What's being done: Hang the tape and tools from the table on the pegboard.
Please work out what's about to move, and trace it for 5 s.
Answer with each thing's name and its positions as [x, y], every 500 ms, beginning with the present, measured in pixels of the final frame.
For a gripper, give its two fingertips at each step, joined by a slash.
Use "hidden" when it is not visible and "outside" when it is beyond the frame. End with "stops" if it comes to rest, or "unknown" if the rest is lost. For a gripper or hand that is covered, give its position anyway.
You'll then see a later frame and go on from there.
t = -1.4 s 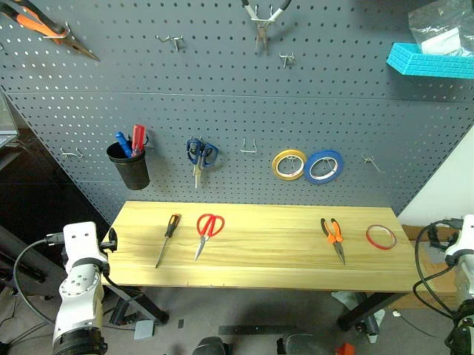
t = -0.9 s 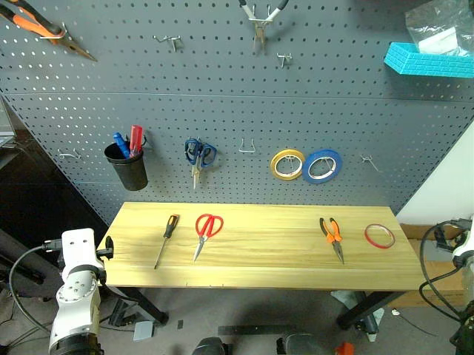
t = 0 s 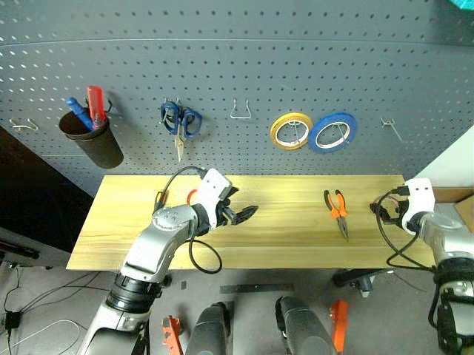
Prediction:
red tape roll: [389, 210] [389, 210] [390, 209] [401, 193] [419, 139] [397, 122] [390, 122] [388, 122] [387, 122] stops
orange and black pliers: [338, 212] [340, 210] [342, 209] [343, 208] [341, 205] [341, 205] [340, 204] [339, 204] [330, 195] [309, 173] [283, 104]
black and orange screwdriver: [156, 215] [155, 213] [154, 210] [153, 209] [153, 209] [151, 209] hidden [147, 210] stops
left gripper: [238, 189]/[258, 206] [256, 192]/[273, 215] [273, 195]/[288, 223] [284, 177]/[300, 209] [292, 159]/[310, 193] [285, 154]/[303, 187] [264, 162]/[275, 194] [255, 168]/[264, 199] [246, 164]/[258, 193] [220, 153]/[238, 178] [192, 141]/[217, 162]
right gripper: [370, 205]/[405, 204] [373, 209]/[400, 208] [376, 213]/[395, 211] [385, 201]/[397, 198] [395, 146]/[406, 146] [373, 153]/[398, 148] [339, 183]/[367, 180] [328, 198]/[349, 197] [325, 193]/[336, 192] [304, 177]/[316, 176] [278, 115]/[290, 114]

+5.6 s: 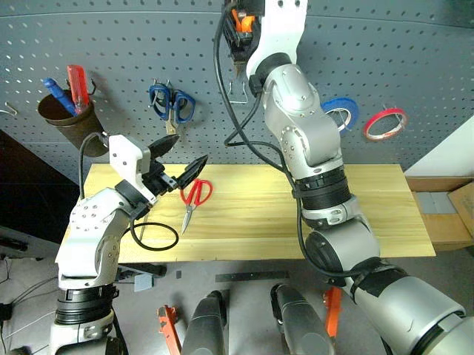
orange and black pliers: [241, 26] [239, 46] [236, 68] [233, 89] [233, 89] [232, 89] stops
red-handled scissors: [193, 201] [194, 201] [194, 200] [195, 200] [195, 200] [196, 198] [194, 202] [188, 170] [173, 121] [167, 129] [169, 115]
left gripper: [180, 135]/[208, 155] [183, 148]/[211, 165] [184, 165]/[212, 178] [184, 182]/[213, 192] [178, 203]/[206, 210] [185, 207]/[197, 207] [187, 210]/[194, 211] [180, 179]/[190, 183] [161, 131]/[176, 139] [156, 138]/[170, 145] [147, 174]/[181, 186]
right gripper: [235, 38]/[247, 37] [232, 72]/[248, 66] [228, 111]/[250, 101] [224, 150]/[251, 135] [213, 188]/[238, 167] [216, 195]/[241, 172] [240, 199]/[264, 172] [251, 195]/[272, 160] [257, 180]/[278, 143] [253, 176]/[273, 137] [237, 185]/[261, 149]

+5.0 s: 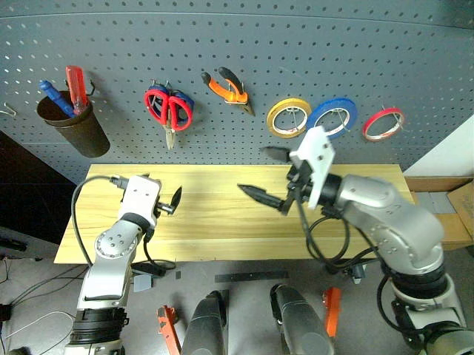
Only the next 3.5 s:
black and orange screwdriver: hidden [147, 206] [142, 208] [133, 217] hidden hidden hidden [65, 85]
left gripper: [147, 174]/[181, 186] [121, 193]/[154, 193] [137, 198]/[152, 196] [118, 189]/[128, 189] [66, 97]/[79, 97] [13, 6]/[30, 4] [10, 22]/[42, 17] [3, 36]/[55, 28]
right gripper: [237, 185]/[261, 149] [207, 194]/[234, 171] [202, 183]/[227, 158] [207, 174]/[233, 146] [209, 165]/[233, 128] [212, 157]/[233, 110] [198, 144]/[220, 95] [184, 136]/[208, 84]

